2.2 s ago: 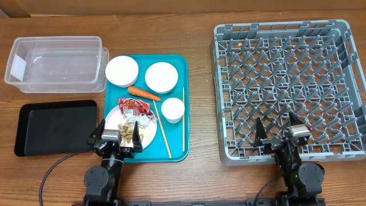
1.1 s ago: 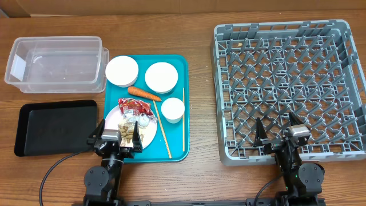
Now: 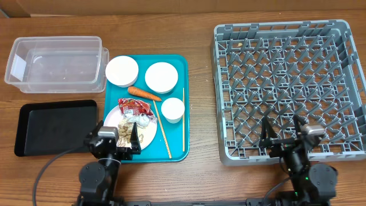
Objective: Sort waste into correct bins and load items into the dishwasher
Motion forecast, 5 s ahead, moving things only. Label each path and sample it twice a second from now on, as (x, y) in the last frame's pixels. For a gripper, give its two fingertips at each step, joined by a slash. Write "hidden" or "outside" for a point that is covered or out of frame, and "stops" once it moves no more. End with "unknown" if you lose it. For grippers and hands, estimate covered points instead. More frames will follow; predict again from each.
red snack wrapper: (136, 109) (136, 109) (136, 109) (136, 109) (118, 91) (90, 64) hidden (72, 74) (72, 74) (72, 74) (71, 71)
robot's left gripper: (104, 122)/(135, 124) (108, 95)/(140, 96) (126, 108)/(152, 101) (140, 105)/(144, 104) (137, 90)/(137, 90) (63, 59)/(79, 48) (116, 107)/(142, 93) (130, 128)/(146, 117) (138, 122)/(140, 121) (128, 92)/(128, 92) (68, 64)/(84, 49)

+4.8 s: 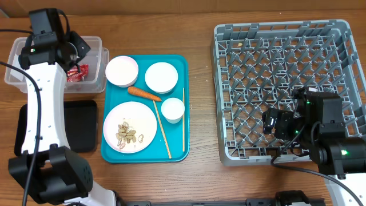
red snack wrapper: (72, 74) (68, 67) (67, 64) (67, 64) (67, 64) (67, 64) (67, 64) (67, 64) (67, 64) hidden (67, 64)
white cup: (173, 110) (173, 110) (173, 110) (182, 86) (209, 62) (221, 61) (236, 73) (237, 74) (245, 75) (283, 87) (343, 120)
robot's left gripper: (79, 52)/(79, 52) (73, 64)/(96, 46) (152, 99)/(172, 97) (162, 101)/(162, 101) (195, 63)/(195, 63) (208, 65)/(208, 65) (222, 75)/(222, 75) (224, 74)/(224, 74) (179, 72)/(189, 71) (111, 61)/(124, 57) (110, 63)/(124, 58)
robot's right gripper: (264, 115)/(294, 121) (264, 116)/(294, 122) (264, 117)/(294, 123) (264, 115)/(295, 120) (242, 83)/(252, 66) (242, 88)/(244, 68) (242, 84)/(244, 65) (242, 82)/(243, 70) (241, 70)/(247, 64) (308, 83)/(327, 91) (344, 109)/(361, 122)

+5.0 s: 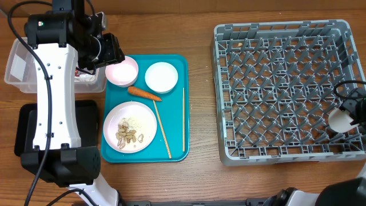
white cup: (343, 120) (339, 118) (339, 118) (331, 121) stops
white bowl: (161, 77) (161, 77) (161, 77) (161, 77) (161, 77) (161, 77) (161, 77) (166, 70) (197, 38) (261, 29) (311, 27)
robot's left gripper: (110, 63)/(124, 58) (110, 63)/(126, 58) (109, 63)/(127, 58) (109, 63)/(127, 58) (125, 57)/(146, 54) (170, 75)/(185, 78) (173, 77)/(180, 78) (175, 82)/(175, 82) (215, 30)/(215, 30) (319, 44)/(319, 45) (316, 29)/(317, 29)
robot's right gripper: (344, 109)/(361, 122) (339, 106)/(357, 120) (339, 105)/(358, 120) (338, 104)/(360, 122) (295, 76)/(318, 86) (270, 78)/(295, 83) (271, 80)/(296, 85) (272, 83)/(297, 88) (320, 96)/(349, 114) (348, 106)/outside (348, 107)/outside

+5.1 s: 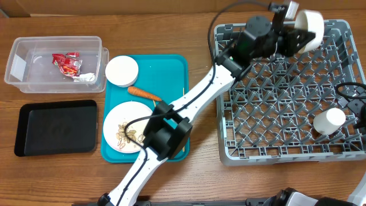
white cup: (329, 121) (329, 119) (328, 118) (329, 116) stops
white bowl: (309, 31) (291, 42) (272, 53) (263, 58) stops
pale pink bowl: (122, 71) (122, 71) (122, 71) (122, 71) (122, 71) (122, 71) (170, 60) (236, 46) (263, 60) (260, 71) (245, 72)
robot's left gripper: (312, 35)/(312, 35) (274, 44)/(286, 38) (247, 50)/(260, 48) (157, 25)/(186, 29) (132, 67)/(155, 67) (135, 74)/(147, 74) (142, 67)/(142, 67) (223, 32)/(223, 32) (270, 66)/(270, 66) (260, 74)/(260, 74) (222, 73)/(240, 63)

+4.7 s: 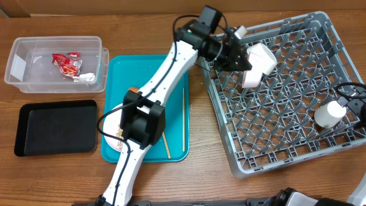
pale pink bowl: (253, 70) (239, 73) (236, 72) (236, 70) stops
orange carrot: (144, 94) (144, 94) (144, 94) (144, 94) (144, 94) (144, 94) (144, 94) (144, 94) (147, 88) (140, 74) (108, 86)
robot's left gripper: (250, 67)/(250, 67) (213, 73)/(234, 63) (194, 45)/(194, 45) (209, 44)/(209, 44) (197, 30)/(202, 30) (138, 65)/(167, 61) (140, 92)/(161, 80) (142, 98)/(160, 87) (145, 93)/(153, 87) (142, 79)/(145, 78) (103, 91)/(107, 89)
robot's right gripper: (348, 106)/outside (348, 106)/outside (340, 103)/(365, 128) (339, 104)/(364, 128) (340, 103)/(364, 128) (338, 102)/(364, 128) stops

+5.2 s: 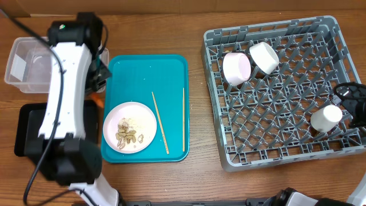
orange carrot: (93, 94) (73, 126) (74, 136) (71, 145) stops
wooden chopstick: (160, 122) (160, 122) (160, 122) (160, 122) (160, 122) (160, 122) (161, 122) (181, 112) (225, 86) (224, 105) (225, 108)
robot's left gripper: (88, 95)/(92, 92) (72, 128)/(75, 124) (65, 145)/(81, 123) (64, 126)/(83, 102) stops
robot's right gripper: (336, 103)/(362, 128) (336, 102)/(361, 128) (334, 100)/(359, 125) (234, 79)/(261, 80) (160, 128)/(180, 120) (158, 137)/(174, 130) (164, 136)/(171, 133) (174, 129)/(174, 129) (226, 96)/(226, 96) (224, 116)/(231, 115) (186, 103)/(200, 99)

